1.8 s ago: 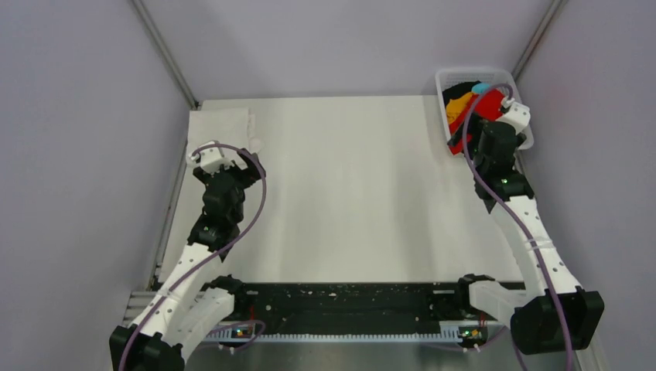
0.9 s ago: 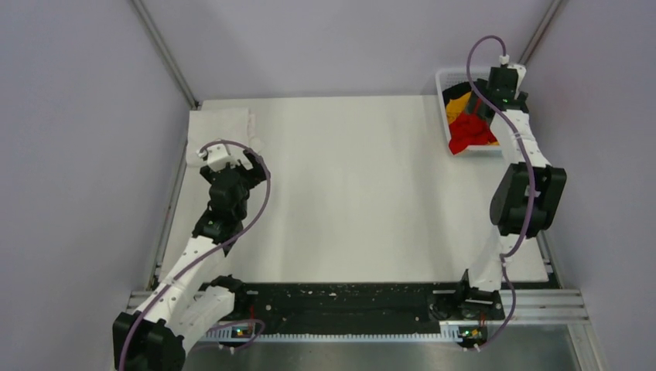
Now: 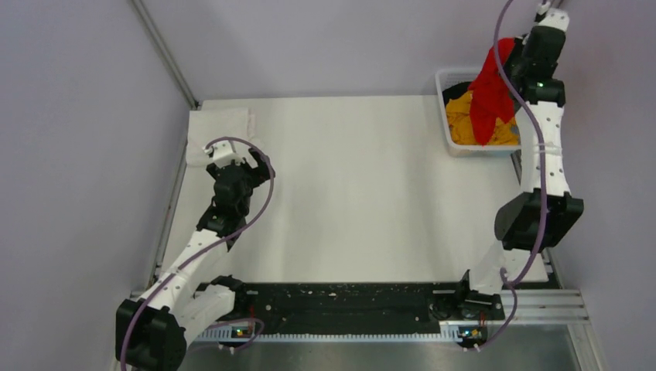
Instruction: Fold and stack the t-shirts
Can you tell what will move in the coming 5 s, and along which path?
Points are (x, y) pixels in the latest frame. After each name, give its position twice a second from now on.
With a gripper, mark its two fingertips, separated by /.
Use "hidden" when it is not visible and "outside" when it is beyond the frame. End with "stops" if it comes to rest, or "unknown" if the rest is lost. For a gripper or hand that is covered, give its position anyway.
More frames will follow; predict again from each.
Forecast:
red t-shirt: (494, 90) (439, 43) (387, 124) (356, 174) (356, 174) (356, 174) (356, 174) (352, 174) (346, 159) (336, 143) (326, 141)
robot's left gripper: (239, 168)/(266, 157) (239, 166)/(266, 154) (234, 173)/(260, 159) (257, 171)/(282, 161) (292, 157)/(315, 150) (307, 160)/(321, 154) (322, 155)/(322, 155) (310, 151)/(310, 151) (292, 131)/(292, 131) (232, 96)/(232, 96) (203, 93)/(203, 93)
robot's right gripper: (510, 64)/(511, 65) (448, 18)/(449, 18) (367, 120)/(393, 110) (389, 161)/(418, 155) (392, 183)/(421, 180) (392, 188)/(420, 186) (387, 196)/(413, 195) (380, 208)/(391, 208) (405, 177)/(406, 177) (457, 107)/(458, 108) (488, 85)/(489, 85)

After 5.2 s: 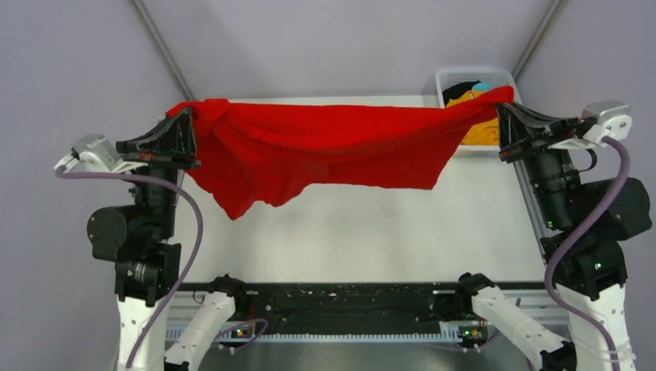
red t-shirt: (323, 146) (340, 169) (333, 200) (333, 201) (333, 201) (344, 184) (347, 178) stops
robot's left gripper: (187, 103)/(187, 103) (237, 91)/(240, 90) (260, 154)/(285, 144) (268, 201)/(292, 190) (275, 213)/(296, 201) (295, 182)/(314, 170) (264, 187)/(288, 176) (243, 234)/(266, 220) (250, 232)/(264, 225) (263, 221)/(263, 221) (270, 217)/(270, 217)
robot's right gripper: (501, 96)/(502, 96) (467, 100)/(468, 100) (420, 152)/(450, 155) (393, 185)/(420, 188) (384, 194)/(411, 198) (399, 163)/(425, 172) (417, 156)/(444, 166) (419, 167)/(447, 178) (419, 169)/(446, 181) (420, 171)/(448, 182) (413, 217)/(441, 225)

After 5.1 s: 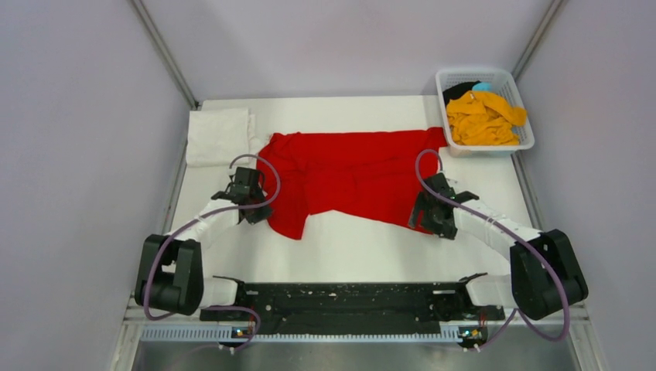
red t-shirt: (348, 178) (348, 178) (348, 172) (346, 156) (345, 143) (345, 146) (344, 142) (344, 141) (334, 157) (344, 189) (358, 220)
robot's left gripper: (268, 216)/(268, 216) (266, 218)/(266, 218) (265, 218)/(265, 218) (262, 177)/(262, 177) (230, 107)/(230, 107) (184, 64)/(184, 64) (197, 59)/(197, 59) (149, 66)/(149, 66) (73, 74)/(73, 74) (194, 10)/(194, 10) (277, 128)/(277, 128)
robot's right gripper: (415, 226)/(439, 234) (417, 223)/(433, 228) (418, 222)/(423, 224) (420, 178)/(421, 179) (461, 105)/(462, 105) (497, 73)/(498, 74) (480, 77)/(481, 77) (514, 81)/(515, 81) (554, 89)/(555, 89) (496, 80)/(497, 80) (441, 151)/(441, 151)

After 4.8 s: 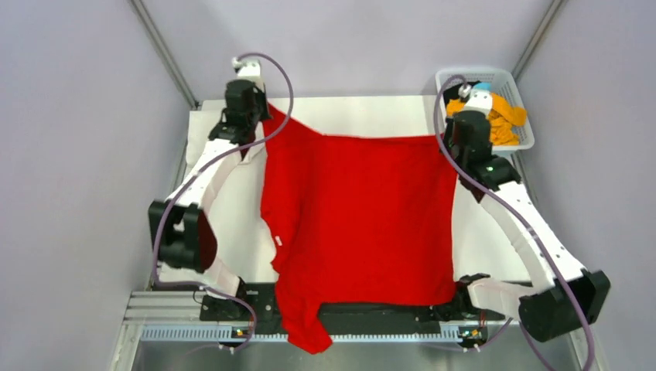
red t-shirt: (356, 220) (361, 219) (358, 215) (354, 209) stops
robot's left gripper: (262, 103)/(262, 103) (283, 124)/(283, 124) (280, 107)/(280, 107) (278, 102)/(280, 102) (272, 108)/(296, 101) (280, 134)/(301, 125) (284, 144)/(298, 137) (290, 140)/(296, 137) (299, 133)/(299, 133) (313, 104)/(313, 104) (313, 99)/(330, 89)
robot's right gripper: (450, 135)/(451, 135) (435, 153)/(436, 153) (433, 139)/(433, 139) (425, 130)/(428, 130) (402, 122)/(430, 125) (385, 162)/(411, 163) stops

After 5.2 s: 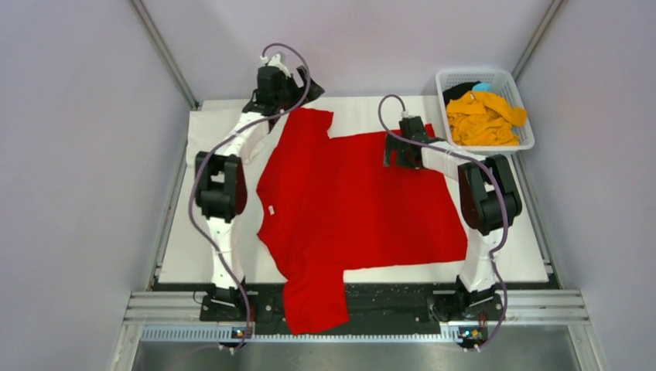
red t-shirt: (354, 205) (354, 205) (352, 201) (347, 190) (343, 182) stops
robot's left gripper: (303, 100)/(322, 90) (287, 178)/(309, 168) (283, 169)/(306, 159) (279, 147)/(300, 137) (281, 142)/(302, 132) (282, 185)/(309, 178) (280, 271)/(308, 266) (273, 291)/(291, 288) (288, 286)/(288, 286) (295, 270)/(295, 270) (302, 249)/(302, 249)
robot's right gripper: (388, 163)/(415, 165) (401, 169)/(428, 174) (406, 178)/(434, 185) (401, 163)/(427, 169) (400, 149)/(426, 156) (414, 148)/(441, 160) (414, 164)/(440, 177) (432, 187)/(459, 203) (436, 198)/(463, 215) (440, 230)/(463, 249) (440, 234)/(450, 243)

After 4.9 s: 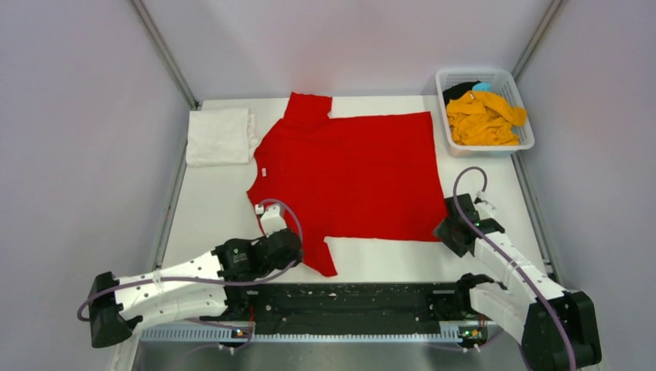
red t-shirt: (344, 180) (344, 177) (343, 174) (344, 165) (344, 158) (344, 154) (344, 153) (344, 154) (344, 160) (344, 179) (344, 202)
robot's left gripper: (301, 252)/(301, 252) (298, 238)/(298, 238) (299, 214)/(299, 214) (295, 174)/(295, 174) (291, 149)/(291, 149) (288, 127)/(288, 127) (278, 124)/(299, 119) (277, 150)/(299, 141) (284, 184)/(303, 173) (278, 223)/(299, 209) (270, 246)/(291, 229)
robot's right gripper: (440, 236)/(452, 246) (444, 233)/(445, 233) (441, 212)/(441, 212) (437, 182)/(437, 182) (438, 169)/(439, 169) (438, 162)/(439, 163) (429, 156)/(447, 162) (405, 165)/(433, 171) (393, 175)/(419, 181) (401, 205)/(428, 214) (397, 232)/(425, 240)

